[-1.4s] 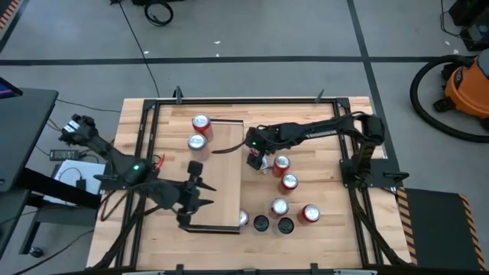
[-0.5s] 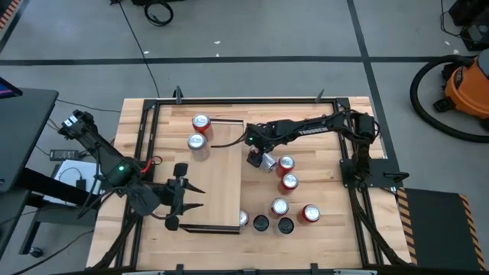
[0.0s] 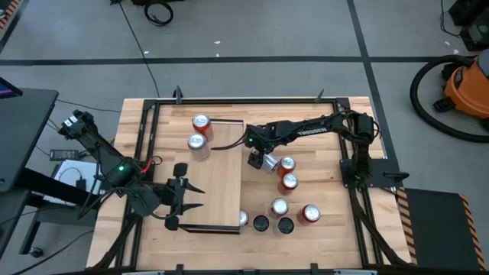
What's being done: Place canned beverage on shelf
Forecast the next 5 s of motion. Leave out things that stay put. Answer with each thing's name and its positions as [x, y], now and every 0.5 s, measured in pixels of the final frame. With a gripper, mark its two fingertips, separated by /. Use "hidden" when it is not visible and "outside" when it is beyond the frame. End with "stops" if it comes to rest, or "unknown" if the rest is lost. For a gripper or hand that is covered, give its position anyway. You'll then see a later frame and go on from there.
silver soda can: [267, 161] [262, 157] [258, 152] [254, 145] [236, 152] [226, 156] stops
robot's left gripper: [205, 192]/[204, 204] [205, 192]/[203, 204] [205, 192]/[204, 204] [205, 192]/[204, 204] [209, 186]/[209, 198] [209, 179]/[210, 191] [209, 179]/[210, 191] [215, 169]/[217, 180] [219, 165]/[221, 177] [223, 145]/[226, 155] [220, 142]/[223, 152]
robot's right gripper: [253, 160]/[260, 148] [252, 155]/[258, 143] [251, 153]/[257, 139] [251, 148]/[258, 132] [232, 156]/[237, 138] [223, 160]/[227, 142] [221, 161]/[225, 139] [232, 152]/[237, 128] [246, 155]/[252, 133] [241, 155]/[246, 134] [241, 159]/[243, 137]

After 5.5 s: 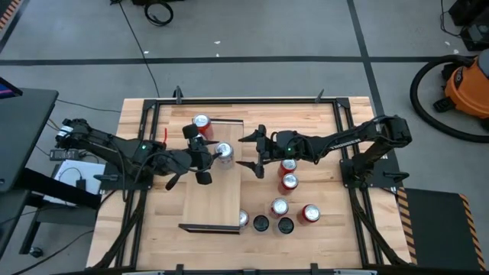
robot's right gripper: [236, 163]/[238, 142] [236, 172]/[236, 151] [236, 158]/[240, 139] [237, 144]/[246, 127] [236, 152]/[242, 135] [236, 158]/[240, 140] [236, 166]/[237, 148] [236, 171]/[236, 152] [235, 158]/[239, 139] [235, 147]/[241, 129] [234, 159]/[237, 140]

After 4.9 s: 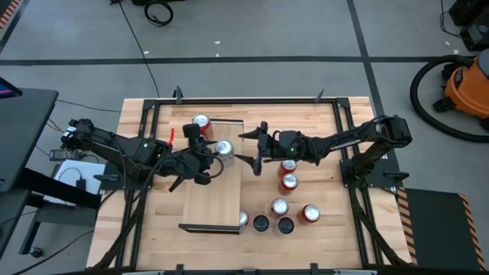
robot's left gripper: [217, 141]/[219, 151] [222, 144]/[224, 155] [229, 137]/[233, 160] [225, 135]/[230, 156] [226, 139]/[224, 157] [228, 140]/[222, 157] [227, 140]/[223, 158] [226, 137]/[224, 154] [225, 137]/[224, 155] [228, 139]/[227, 157] [230, 137]/[230, 155]
robot's right gripper: [234, 155]/[238, 136] [240, 166]/[242, 147] [243, 171]/[245, 152] [243, 171]/[244, 152] [242, 169]/[243, 150] [240, 168]/[242, 150] stops

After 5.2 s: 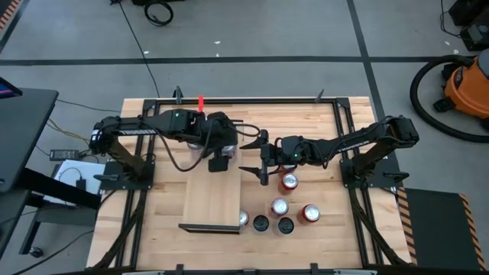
robot's left gripper: [229, 135]/[231, 157] [231, 133]/[230, 157] [219, 127]/[219, 150] [217, 126]/[216, 148] [214, 121]/[214, 144] [213, 118]/[214, 141] [210, 119]/[211, 142] [213, 128]/[215, 150] [214, 122]/[217, 145] [214, 123]/[216, 146] [215, 131]/[217, 154]

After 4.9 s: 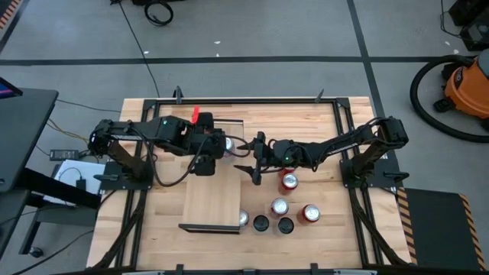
robot's left gripper: [215, 131]/[217, 154] [216, 132]/[218, 155] [215, 125]/[218, 148] [215, 125]/[217, 148] [214, 130]/[216, 153] [216, 130]/[219, 153] [220, 127]/[225, 150] [226, 126]/[232, 148] [224, 131]/[230, 154] stops
robot's right gripper: [234, 165]/[237, 147] [237, 150]/[245, 134] [234, 155]/[240, 139] [233, 167]/[235, 149] [235, 174]/[234, 156] [237, 151]/[244, 135] [236, 148]/[242, 131] [232, 154]/[236, 137] [231, 156]/[236, 139] [234, 158]/[237, 144] [231, 162]/[232, 151]

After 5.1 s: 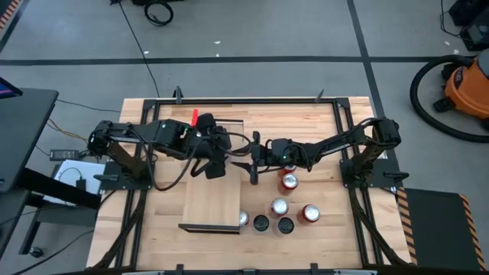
robot's left gripper: [222, 132]/[227, 155] [211, 134]/[215, 157] [208, 128]/[213, 151] [205, 118]/[212, 140] [205, 118]/[211, 140] [217, 142]/[221, 167] [229, 169]/[227, 194] [216, 179]/[213, 199] [206, 176]/[205, 189] [191, 171]/[189, 182] [189, 162]/[189, 174]
robot's right gripper: [230, 162]/[232, 152] [232, 158]/[234, 147] [232, 150]/[236, 138] [232, 150]/[236, 137] [232, 160]/[234, 146] [246, 156]/[248, 142] [263, 164]/[263, 149] [260, 163]/[262, 147] [265, 159]/[267, 144] [266, 149]/[269, 135] [266, 131]/[271, 119]

